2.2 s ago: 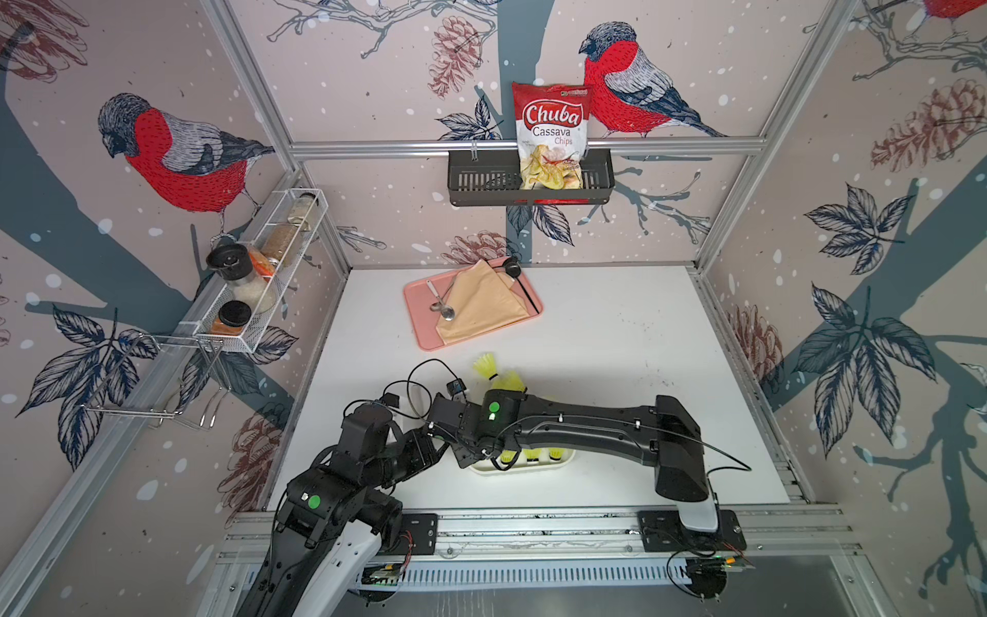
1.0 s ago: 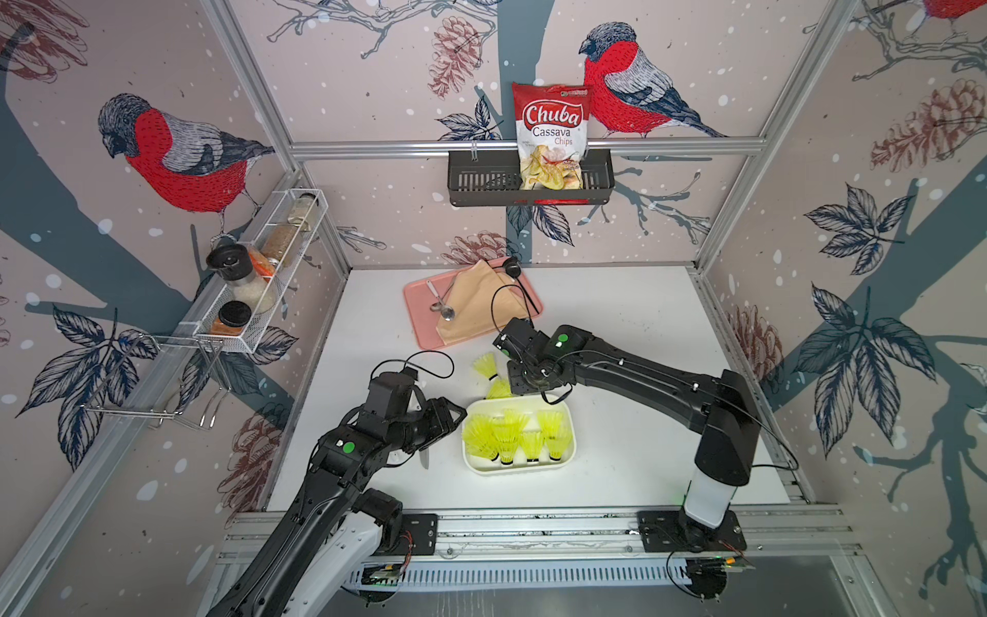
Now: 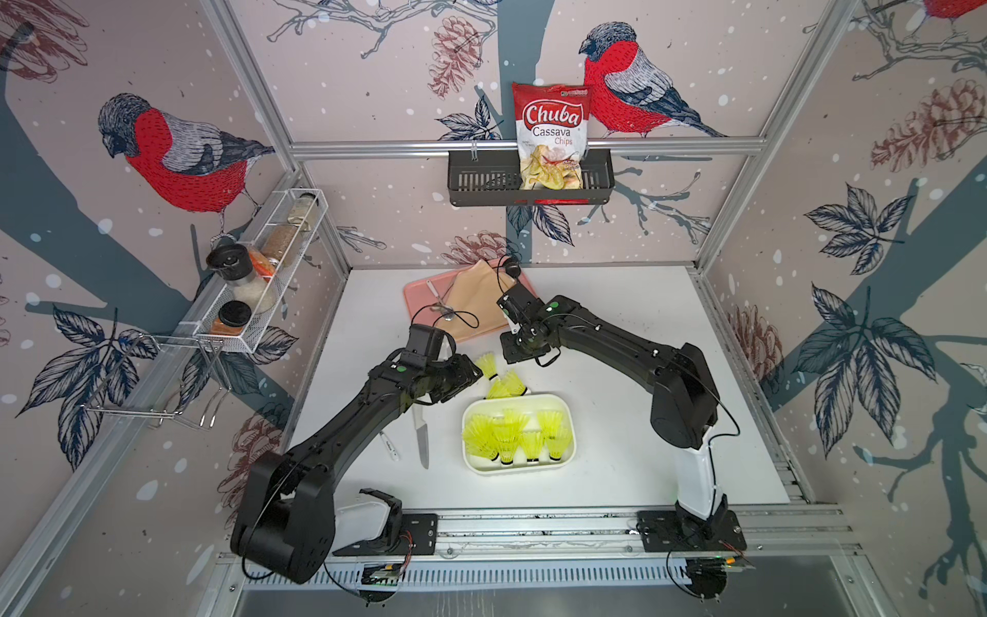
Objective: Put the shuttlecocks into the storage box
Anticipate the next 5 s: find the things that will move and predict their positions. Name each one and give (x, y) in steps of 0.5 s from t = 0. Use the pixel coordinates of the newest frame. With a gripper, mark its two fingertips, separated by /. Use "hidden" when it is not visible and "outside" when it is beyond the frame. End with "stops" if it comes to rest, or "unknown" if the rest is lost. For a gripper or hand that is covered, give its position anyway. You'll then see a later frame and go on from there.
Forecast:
robot's left gripper: (465, 385)/(481, 373) (471, 380)/(487, 370) (462, 378)/(480, 365) (460, 381)/(479, 366) (460, 387)/(479, 372) (462, 389)/(480, 374) (475, 388)/(494, 374) (486, 384)/(505, 375) (510, 411)/(531, 408) (517, 425)/(539, 425) (518, 426)/(540, 426)
robot's right gripper: (505, 356)/(521, 352) (502, 357)/(517, 353) (492, 373)/(506, 368) (490, 379)/(502, 374) (503, 371)/(513, 368) (512, 370)/(523, 367) (516, 358)/(525, 356) (540, 356)/(550, 354) (555, 412)/(565, 411) (552, 427)/(562, 426) (552, 431)/(562, 430)

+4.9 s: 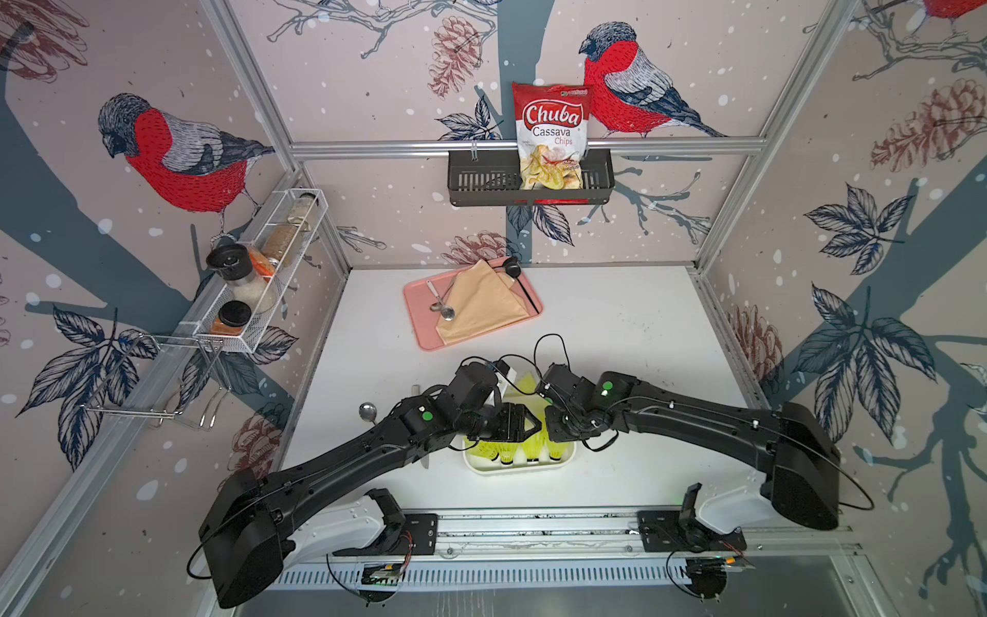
robot's left gripper: (518, 427)/(540, 426) (519, 426)/(541, 426) (518, 426)/(540, 425) (508, 410)/(528, 406) (492, 388)/(511, 380) (480, 383)/(499, 375) (482, 387)/(500, 378) (482, 387)/(500, 379) (486, 385)/(504, 376) (492, 383)/(509, 374) (500, 385)/(517, 377)
robot's right gripper: (552, 430)/(562, 429) (551, 434)/(565, 432) (554, 428)/(568, 427) (555, 410)/(568, 409) (550, 384)/(565, 382) (540, 388)/(553, 385) (533, 393)/(545, 389) (531, 391)/(543, 386) (543, 374)/(559, 371) (545, 361)/(560, 358) (551, 366)/(562, 365)

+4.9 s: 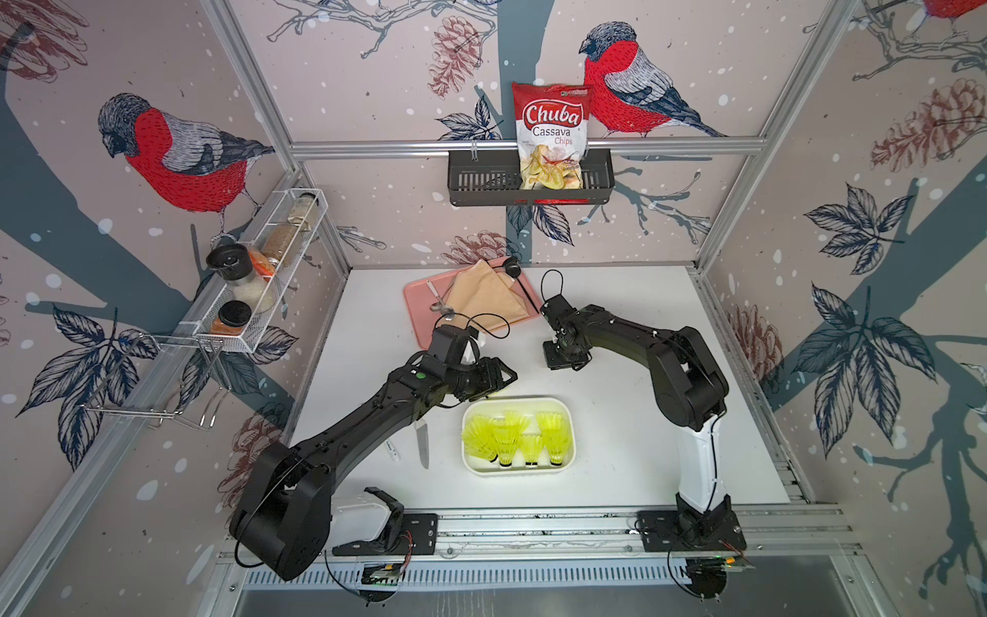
robot's left gripper: (499, 385)/(516, 377) (502, 384)/(519, 376) (496, 388)/(514, 382) (483, 421)/(501, 418) (479, 434)/(497, 432) (486, 444)/(503, 444) (491, 446)/(511, 447) stops
robot's right gripper: (550, 366)/(562, 365) (551, 363)/(560, 362) (541, 369)/(550, 367) (525, 444)/(536, 442) (526, 462)/(537, 460) stops

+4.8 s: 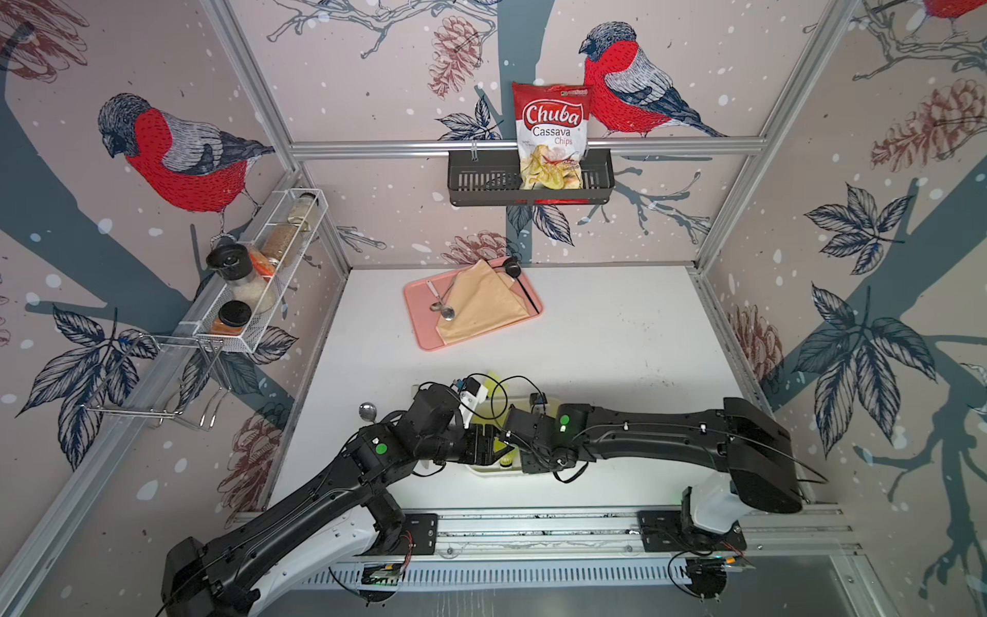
robot's left gripper: (492, 444)/(513, 445) (492, 443)/(513, 444) (494, 426)/(515, 425) (463, 382)/(483, 372) (440, 381)/(461, 371) (437, 386)/(458, 375) (444, 385)/(463, 376) (448, 386)/(467, 376) (461, 380)/(477, 371) stops
robot's right gripper: (532, 459)/(541, 458) (527, 462)/(540, 460) (532, 441)/(547, 441) (526, 389)/(543, 389) (487, 382)/(507, 383) (480, 383)/(498, 388) (481, 387)/(499, 392) (497, 377)/(512, 382) (505, 376)/(524, 380) stops

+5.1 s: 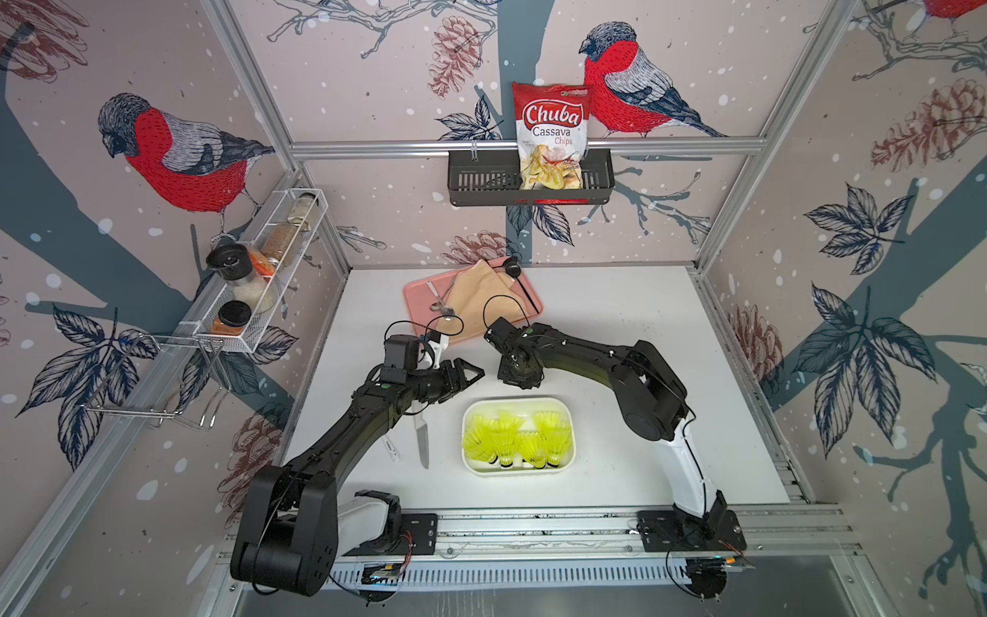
robot's left gripper: (468, 383)/(483, 373) (470, 383)/(486, 374) (480, 380)/(496, 373) (477, 394)/(493, 390) (482, 431)/(500, 430) (491, 449)/(511, 449) (492, 445)/(513, 445) (492, 445)/(513, 445) (492, 445)/(513, 445) (493, 443)/(514, 443) (482, 405)/(511, 393)
robot's right gripper: (511, 381)/(520, 383) (511, 380)/(520, 382) (515, 372)/(525, 373) (523, 409)/(534, 409) (528, 444)/(540, 443) (528, 452)/(539, 450) (529, 453)/(540, 451) (530, 452)/(542, 451) (529, 456)/(547, 453) (529, 453)/(547, 450) (535, 410)/(568, 411)

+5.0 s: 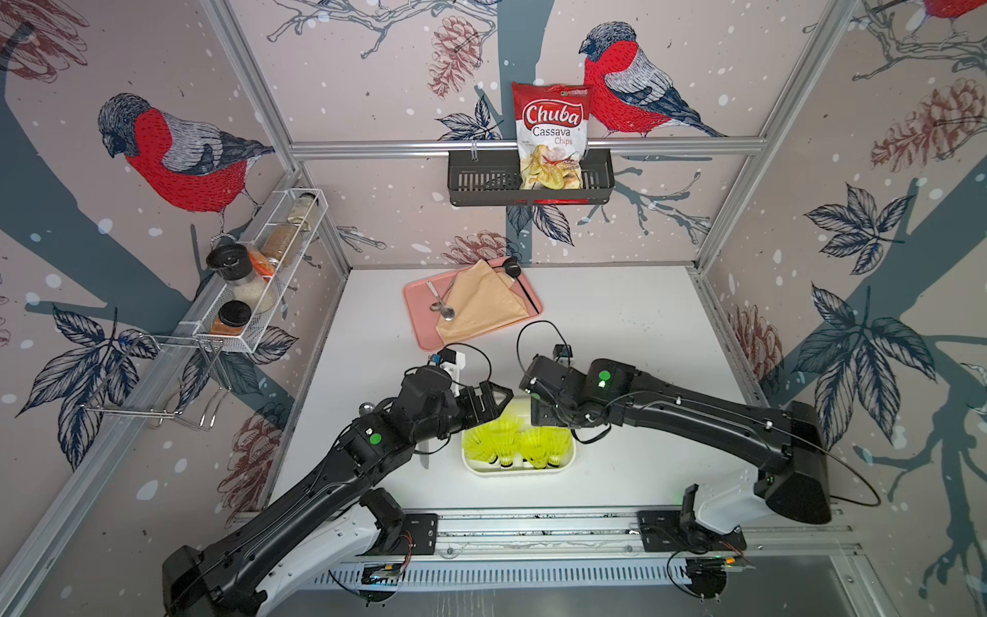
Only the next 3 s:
robot's left gripper: (482, 405)/(511, 394) (421, 339)/(447, 316) (354, 371)/(392, 352) (366, 359)/(404, 348) (368, 359)/(407, 350) stops
robot's right gripper: (535, 410)/(568, 411) (615, 334)/(653, 352) (675, 337)/(713, 358) (668, 355)/(708, 370) (665, 349)/(703, 361) stops

